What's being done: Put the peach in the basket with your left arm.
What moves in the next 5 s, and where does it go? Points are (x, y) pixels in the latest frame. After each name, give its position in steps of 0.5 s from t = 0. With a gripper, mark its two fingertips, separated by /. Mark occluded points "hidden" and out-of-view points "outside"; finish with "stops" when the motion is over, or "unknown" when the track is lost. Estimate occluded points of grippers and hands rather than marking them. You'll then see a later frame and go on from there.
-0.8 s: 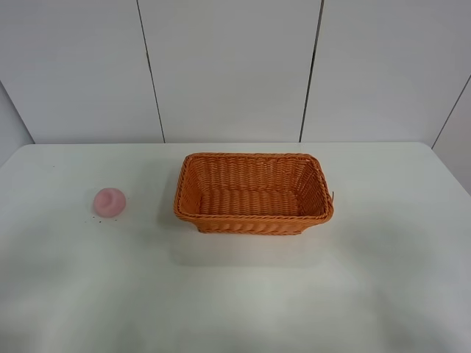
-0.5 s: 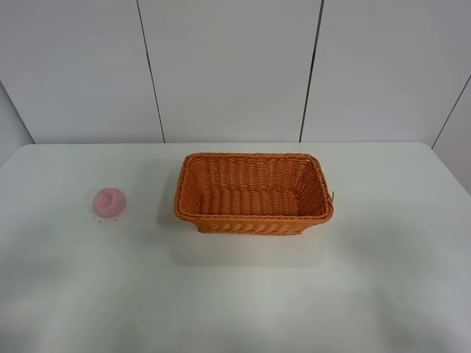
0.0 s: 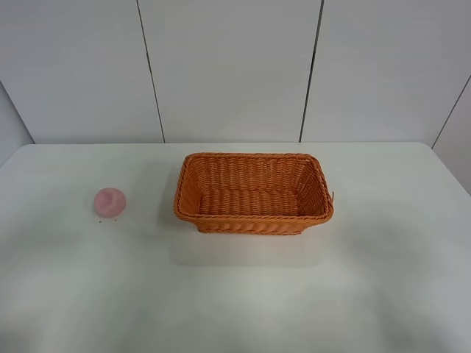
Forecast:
pink peach: (110, 202) (110, 202) (110, 202) (110, 202) (109, 203) (108, 202) (117, 166) (160, 151) (243, 176) (254, 194) (252, 200)
black gripper: outside (6, 178)/(46, 180) (71, 169)/(107, 169) (91, 189)/(125, 189) (97, 199)/(124, 199) (103, 197)/(111, 199) (114, 160)/(120, 163) (159, 145)/(164, 149) (243, 171)/(247, 175) (246, 186)/(267, 194) (219, 159)/(255, 171)

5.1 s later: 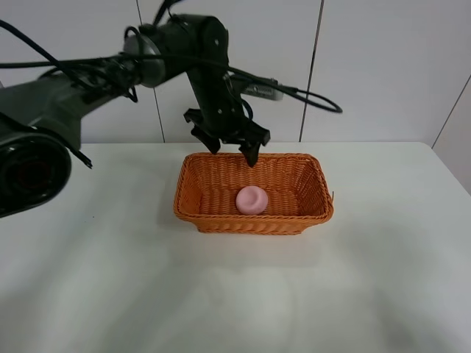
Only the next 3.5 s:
black gripper: (214, 153)/(252, 166) (164, 134)/(201, 142) (109, 161)/(143, 170) (55, 188)/(85, 197) (0, 215)/(27, 224) outside outside outside

